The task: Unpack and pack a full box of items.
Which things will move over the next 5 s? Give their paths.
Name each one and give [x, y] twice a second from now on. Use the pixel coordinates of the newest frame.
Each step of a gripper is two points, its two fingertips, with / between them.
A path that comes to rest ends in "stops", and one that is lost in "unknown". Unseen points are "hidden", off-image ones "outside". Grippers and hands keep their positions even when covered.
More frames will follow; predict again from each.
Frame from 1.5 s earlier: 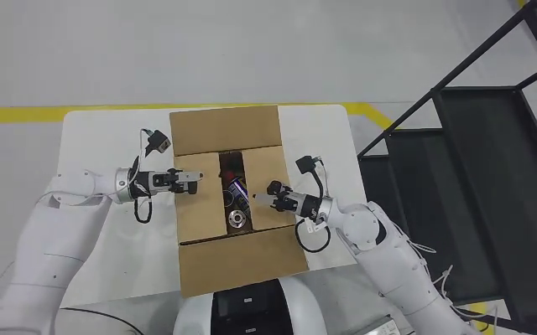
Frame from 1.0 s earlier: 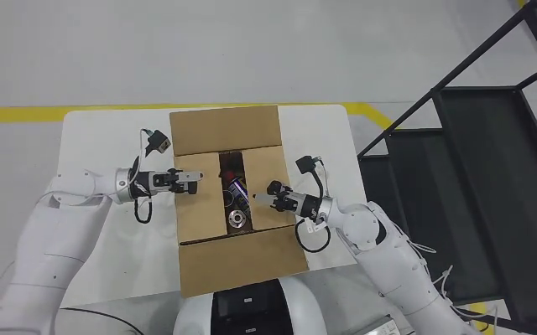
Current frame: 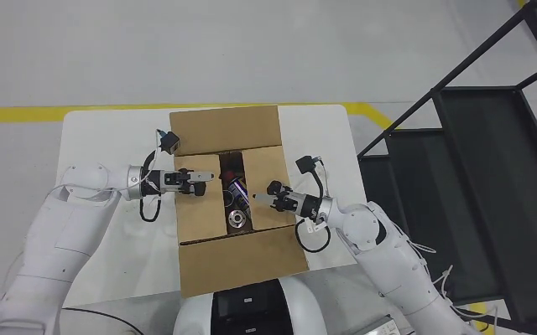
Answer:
robot's left gripper: [205, 186]/[211, 176] [205, 186]/[211, 176] [202, 185]/[205, 177] [177, 181]/[167, 173] [177, 181]/[167, 173] [177, 181]/[168, 173] [177, 181]/[168, 173] [177, 181]/[167, 173] [165, 141]/[153, 129] [166, 127]/[161, 109] [169, 130]/[165, 112]
robot's right gripper: [254, 197]/[270, 189] [254, 197]/[270, 189] [256, 208]/[266, 197] [299, 224]/[300, 223] [301, 220]/[305, 221] [294, 248]/[302, 258] [310, 219]/[280, 243] [282, 193]/[263, 209] [277, 192]/[264, 205] [276, 195]/[263, 206] [272, 196]/[261, 208]

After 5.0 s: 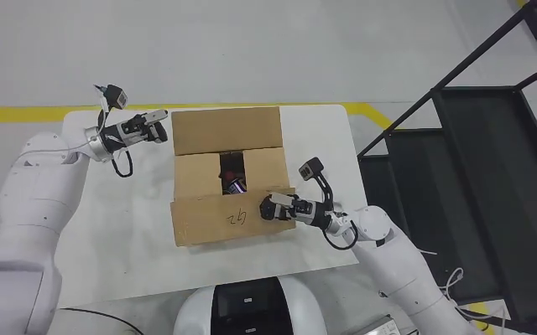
robot's left gripper: [169, 130]/[165, 112] [164, 119]/[156, 99] [180, 118]/[160, 96] [195, 156]/[171, 135] [195, 177]/[184, 157] [197, 193]/[195, 170] [188, 196]/[185, 177] stops
robot's right gripper: [272, 196]/[261, 208] [275, 190]/[264, 202] [276, 191]/[265, 203] [275, 191]/[266, 202] [285, 176]/[283, 188] [284, 179]/[284, 190] [300, 172]/[296, 184] [325, 175]/[308, 202] [327, 172]/[304, 201] [316, 162]/[293, 192] [336, 160]/[304, 185]

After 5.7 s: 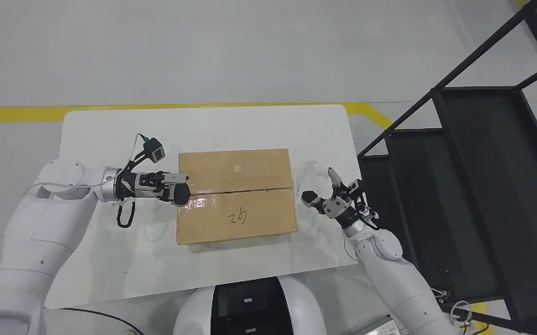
clear tape strip: [306, 177] [302, 176] [300, 176] [300, 176] [300, 176] [300, 176] [300, 176] [300, 176] [300, 176] [298, 174] [297, 172]
robot's right gripper: [332, 168]/[302, 195] [313, 167]/[287, 198] [323, 157]/[289, 184] [325, 157]/[287, 182] [307, 160]/[276, 185] [296, 165]/[278, 183] [279, 168]/[270, 185] [259, 181]/[257, 193] [276, 171]/[275, 185] [278, 158]/[275, 176] [284, 152]/[277, 165]

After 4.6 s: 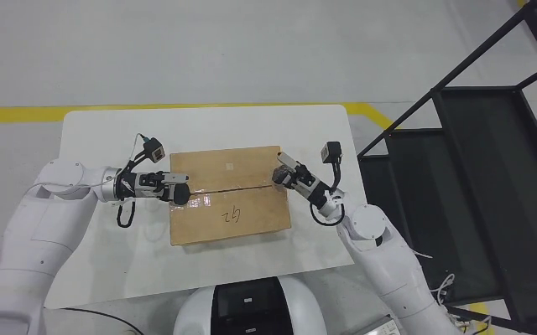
cardboard box: [229, 195] [229, 195] [229, 195] [228, 193] [228, 193] [228, 193] [238, 192] [248, 193] stops
clear tape strip: [298, 174] [296, 171] [294, 163] [295, 156] [293, 155] [289, 158] [290, 164] [289, 172] [282, 178] [278, 180] [275, 182]
robot's left gripper: [188, 196]/[185, 177] [188, 196]/[185, 177] [188, 196]/[185, 177] [188, 196]/[185, 177] [186, 192]/[182, 173] [164, 194]/[156, 171] [187, 198]/[184, 173] [193, 198]/[189, 174] [173, 193]/[161, 170] [170, 195]/[158, 172] [170, 196]/[158, 173]
robot's right gripper: [280, 154]/[275, 172] [285, 152]/[278, 164] [299, 149]/[287, 156] [297, 144]/[293, 146] [289, 147]/[289, 147] [284, 156]/[284, 156] [289, 165]/[289, 166] [281, 178]/[281, 178] [266, 184]/[266, 184] [256, 189]/[256, 189] [248, 191]/[248, 191]

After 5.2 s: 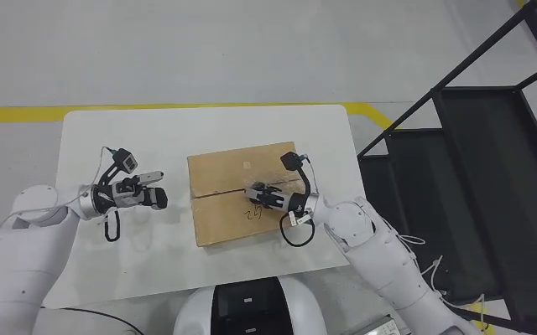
cardboard box: [248, 193] [248, 193] [248, 193] [251, 193] [254, 193] [258, 193] [265, 193] stops
clear tape strip: [274, 183] [274, 183] [273, 182] [276, 182] [279, 183] [283, 183] [289, 183] [286, 184] [274, 186] [266, 189] [263, 189]
robot's left gripper: [170, 197]/[160, 173] [172, 197]/[162, 173] [173, 196]/[163, 172] [175, 195]/[165, 172] [180, 192]/[167, 167] [207, 196]/[202, 170] [199, 190]/[189, 164] [175, 187]/[154, 162] [172, 189]/[151, 166] [171, 190]/[151, 167] [168, 193]/[147, 170]
robot's right gripper: [242, 192]/[251, 191] [250, 197]/[268, 194] [279, 181]/[290, 181] [290, 178]/[295, 183] [289, 165]/[296, 174] [302, 157]/[306, 166] [304, 163]/[314, 172] [273, 170]/[286, 175] [234, 184]/[251, 183] [212, 192]/[230, 187] [193, 199]/[209, 194]

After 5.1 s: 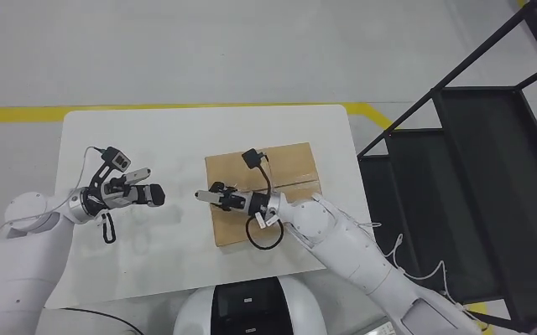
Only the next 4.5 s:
robot's left gripper: [167, 193]/[146, 171] [170, 195]/[149, 173] [169, 198]/[148, 176] [172, 199]/[152, 177] [188, 195]/[166, 178] [210, 192]/[196, 176] [211, 192]/[202, 171] [189, 176]/[166, 154] [131, 136]/[75, 117] [125, 131]/[67, 112]
robot's right gripper: [198, 196]/[211, 192] [223, 189]/[237, 184] [199, 201]/[218, 195] [227, 187]/[228, 186] [322, 150]/[300, 157] [375, 145]/[346, 153] stops

